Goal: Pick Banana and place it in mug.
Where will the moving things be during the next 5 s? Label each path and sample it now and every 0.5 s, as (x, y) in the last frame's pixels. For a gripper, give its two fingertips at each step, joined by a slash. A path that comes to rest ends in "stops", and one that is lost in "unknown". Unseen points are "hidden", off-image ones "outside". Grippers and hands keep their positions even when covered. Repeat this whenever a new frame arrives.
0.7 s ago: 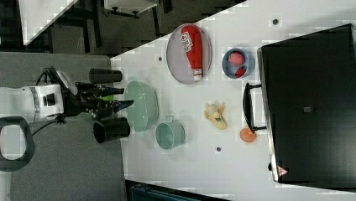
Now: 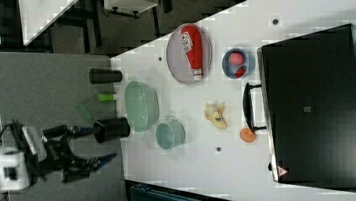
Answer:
peeled toy banana: (216, 115) (216, 115) (216, 116) (216, 116) (217, 117) (216, 116) (215, 117) (196, 121) (156, 118) (150, 123) (152, 128)
robot gripper: (117, 154)/(100, 129) (167, 139)/(151, 122) (196, 130)/(183, 118) (209, 126)/(199, 119) (222, 122)/(216, 119) (222, 117)/(218, 116) (218, 115)/(215, 114) (201, 120)/(197, 117) (161, 116)/(158, 114) (156, 121)/(152, 119) (158, 128)/(153, 125)

